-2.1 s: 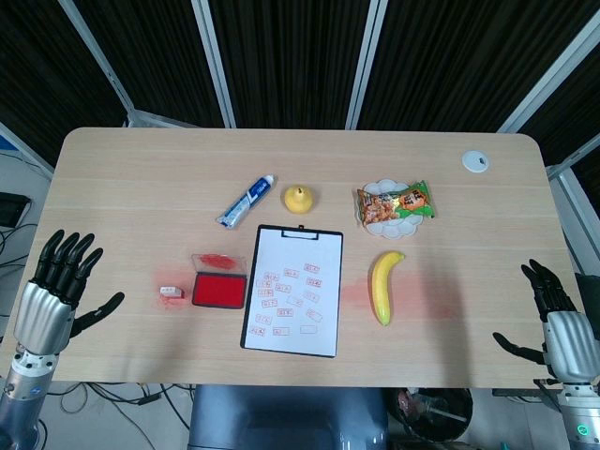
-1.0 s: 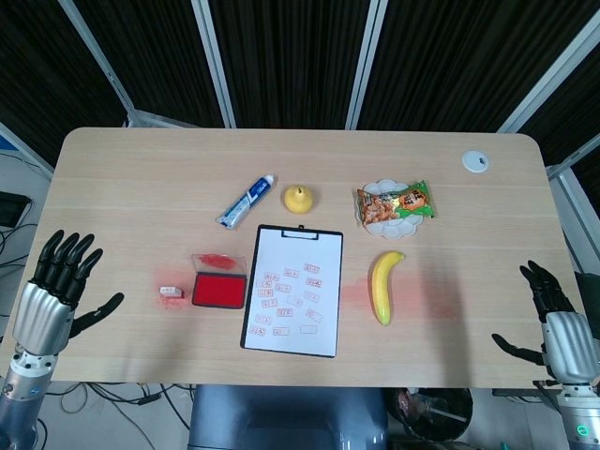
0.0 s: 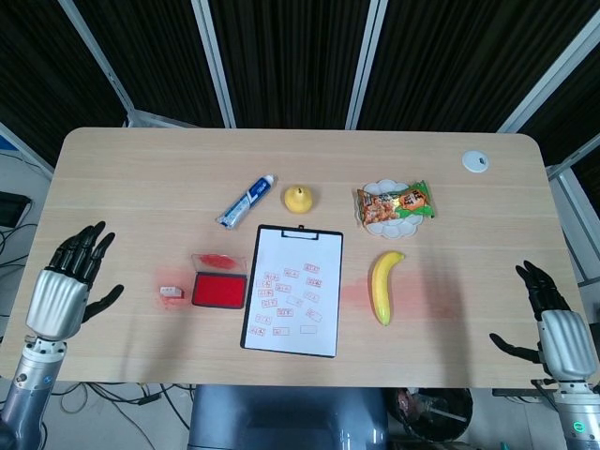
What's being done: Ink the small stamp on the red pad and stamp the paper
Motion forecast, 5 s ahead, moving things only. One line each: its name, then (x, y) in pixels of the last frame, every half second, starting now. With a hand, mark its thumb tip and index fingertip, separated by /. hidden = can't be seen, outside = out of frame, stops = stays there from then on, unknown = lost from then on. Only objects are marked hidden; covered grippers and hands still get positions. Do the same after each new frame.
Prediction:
small white and red stamp: (172, 292) (172, 292) (172, 292) (172, 292) (172, 292) (172, 292) (172, 292) (171, 292) (174, 291) (186, 287) (206, 284)
left robot hand: (122, 287)/(113, 234) (122, 289)/(125, 243) (133, 292)/(141, 261) (152, 294)/(161, 272) (165, 296)/(173, 279) (168, 296)/(175, 282) (168, 296)/(175, 284) (167, 296)/(173, 285) (169, 295)/(174, 284) (181, 291)/(187, 280) (202, 289)/(209, 278)

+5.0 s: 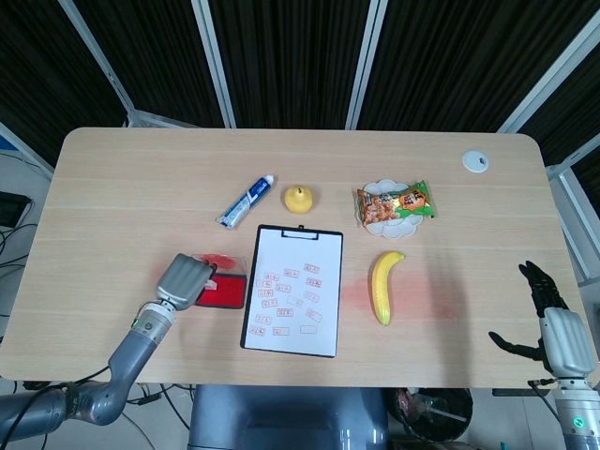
small white and red stamp: (206, 284) (215, 285) (218, 287) (218, 288) (218, 291) (218, 293) (221, 292) (243, 290) hidden hidden hidden
left robot hand: (202, 289)/(209, 278) (212, 290)/(220, 279) (214, 292)/(223, 280) (215, 292)/(224, 281) (214, 294)/(223, 283) (214, 297)/(224, 286) (217, 296)/(227, 285) (238, 294)/(249, 283) (273, 307)/(284, 297) (289, 314)/(301, 305) (295, 318)/(307, 308)

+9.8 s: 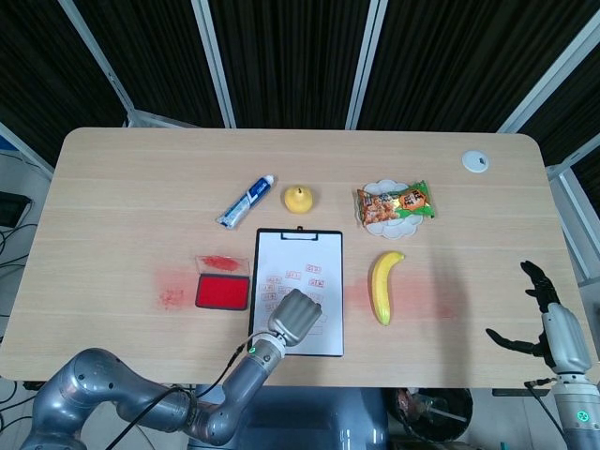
small white and red stamp: hidden hidden hidden (256, 290) (189, 286) (163, 289) (166, 292) stops
left robot hand: (299, 322)/(311, 312) (300, 319)/(313, 309) (312, 307)/(326, 295) (250, 295)/(261, 283) (183, 292)/(191, 280) (158, 295)/(164, 282) (162, 297)/(168, 285) stops

